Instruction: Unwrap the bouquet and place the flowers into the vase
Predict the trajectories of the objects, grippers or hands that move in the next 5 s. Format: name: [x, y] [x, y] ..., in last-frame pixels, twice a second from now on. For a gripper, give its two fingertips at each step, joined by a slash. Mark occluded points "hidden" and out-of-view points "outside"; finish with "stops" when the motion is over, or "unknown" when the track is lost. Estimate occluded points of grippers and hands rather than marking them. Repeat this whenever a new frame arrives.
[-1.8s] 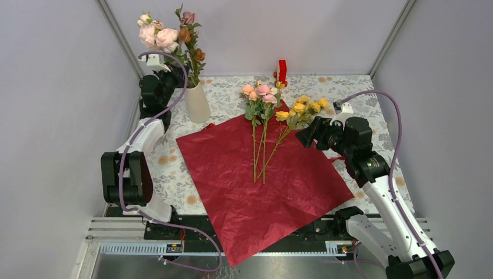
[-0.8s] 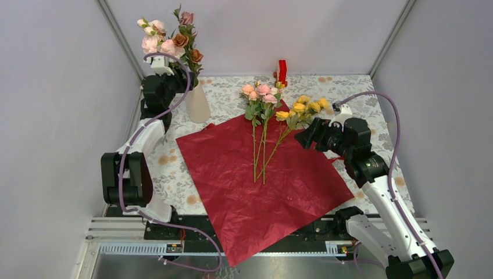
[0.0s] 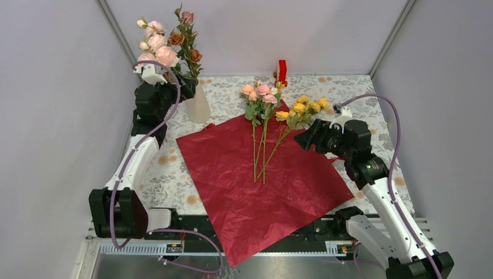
pink rose stem: [266, 123] [266, 123] [266, 123] [266, 123] [266, 123] [266, 123] [266, 123] [264, 123] [271, 113] [260, 98] [239, 97]
robot's left gripper: [176, 85]/[195, 80] [176, 97]/[194, 89] [171, 105]/[191, 99] [178, 111]/[199, 108] [180, 113]/[201, 110] [179, 113]/[200, 110] [179, 114]/[199, 110] [179, 114]/[199, 110] [184, 113]/[203, 111] [216, 114]/[229, 119] [246, 121]/[247, 132]
robot's right gripper: [295, 137]/[309, 138] [294, 138]/[307, 140] [293, 141]/[306, 144] [280, 149]/[290, 151] [264, 141]/[273, 143] [262, 145]/[270, 146] [262, 146]/[267, 147] [263, 145]/[263, 145] [269, 137]/[269, 137] [262, 133]/[262, 133] [243, 146]/[243, 146]

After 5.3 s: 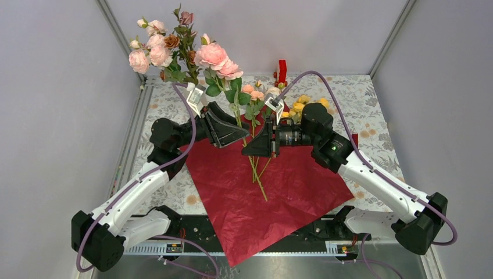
pink rose stem: [232, 99] [230, 99] [229, 100] [198, 68] [166, 40] [169, 31] [172, 34] [175, 38] [178, 44] [182, 51] [188, 57]
robot's left gripper: [250, 125]/[250, 131] [250, 128]/[250, 130] [250, 129]/[250, 129] [232, 108]/[232, 108] [180, 57]/[181, 58] [180, 43]/[181, 43] [177, 34]/[178, 34] [186, 48]/[187, 48] [191, 62]/[192, 62] [194, 70]/[195, 70] [195, 74]/[198, 75]
robot's right gripper: [242, 151]/[242, 151] [241, 151]/[241, 151] [241, 151]/[241, 150] [257, 141]/[271, 131] [291, 135]/[310, 135] [304, 139]/[324, 141] [305, 139]/[326, 142] [305, 140]/[325, 143] [304, 143]/[323, 146] stops

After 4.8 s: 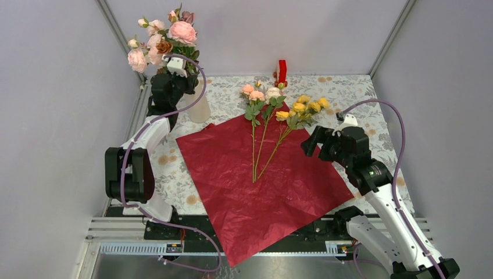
pink rose stem: [185, 55] [194, 58] [199, 56] stops
yellow flower stem: [293, 126] [293, 126] [293, 126] [293, 126] [293, 126] [293, 126] [292, 126] [288, 120] [297, 119] [282, 109] [264, 99]
robot's left gripper: [196, 74]/[197, 75] [193, 79]/[201, 81] [189, 77]/[206, 79] [186, 98]/[205, 97] [183, 111]/[203, 110] [183, 112]/[203, 112] [183, 112]/[203, 112] [183, 112]/[203, 112] [183, 112]/[204, 112] [193, 114]/[212, 115] [236, 122]/[245, 125]
robot's right gripper: [302, 144]/[322, 146] [302, 144]/[321, 147] [301, 145]/[320, 147] [300, 146]/[318, 150] [286, 147]/[298, 153] [273, 145]/[282, 150] [275, 143]/[281, 146] [277, 142]/[278, 142] [285, 140]/[286, 141] [297, 131]/[299, 131] [285, 127]/[286, 127]

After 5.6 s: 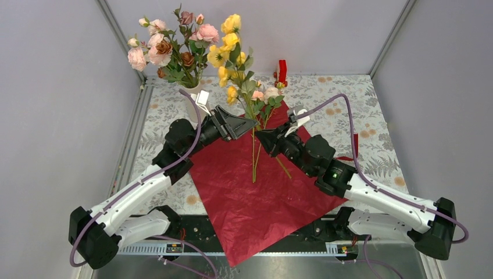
yellow flower stem: [243, 86] [240, 86] [237, 87] [234, 88] [225, 81] [193, 61] [160, 39] [158, 24] [165, 26] [171, 28] [177, 32]
robot's left gripper: [250, 123]/[257, 121] [253, 119]/[257, 117] [252, 115]/[255, 114] [252, 114]/[253, 114] [251, 114]/[251, 114] [210, 89]/[211, 89] [181, 63]/[182, 63] [174, 43]/[175, 44] [180, 39]/[181, 39] [185, 40]/[186, 40] [190, 54]/[191, 55]
robot's right gripper: [256, 131]/[257, 130] [253, 133]/[255, 132] [253, 133]/[255, 132] [253, 135]/[254, 134] [252, 138]/[259, 132] [264, 139]/[286, 127] [292, 131]/[315, 129] [304, 131]/[325, 132] stops

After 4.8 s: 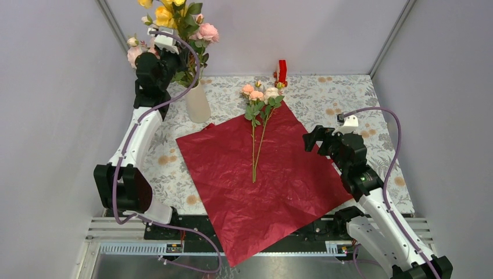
yellow flower stem: [176, 29] [180, 37] [180, 38] [184, 44] [189, 48] [201, 56] [206, 66] stops
robot's left gripper: [187, 45]/[188, 45] [191, 57]/[192, 57] [192, 58]/[193, 58] [196, 68]/[196, 68] [195, 69]/[198, 70] [195, 74]/[204, 76] [191, 74]/[206, 78] [191, 78]/[208, 82] [186, 95]/[205, 97] [183, 107]/[203, 107] [178, 108]/[199, 107]
robot's right gripper: [304, 135]/[325, 136] [305, 135]/[325, 136] [304, 136]/[324, 137] [304, 137]/[323, 138] [304, 137]/[323, 138] [303, 138]/[323, 139] [303, 138]/[323, 140] [303, 139]/[323, 140] [301, 141]/[319, 142] [281, 149]/[294, 152] [263, 132]/[273, 135]

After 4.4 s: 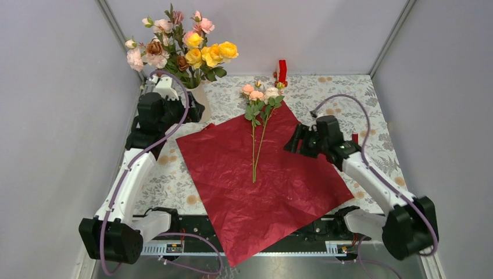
cream white rose stem: [267, 122] [267, 122] [267, 122] [267, 122] [268, 122] [270, 122] [276, 111] [284, 97] [251, 96] [237, 97] [235, 98]
robot's left gripper: [184, 106]/[203, 106] [179, 107]/[199, 107] [179, 109]/[199, 108] [181, 109]/[201, 108] [180, 109]/[200, 108] [180, 109]/[200, 108] [181, 109]/[201, 108] [203, 111]/[220, 115] [250, 121]/[252, 129] [253, 123]/[253, 126] [253, 123]/[253, 124]
robot's right gripper: [284, 147]/[297, 151] [264, 134]/[274, 137] [263, 131]/[272, 133] [262, 133]/[271, 134] [263, 134]/[268, 134] [267, 134]/[267, 134] [280, 127]/[280, 127] [283, 123]/[283, 123] [252, 135]/[252, 135] [243, 142]/[243, 141] [242, 142]/[242, 141]

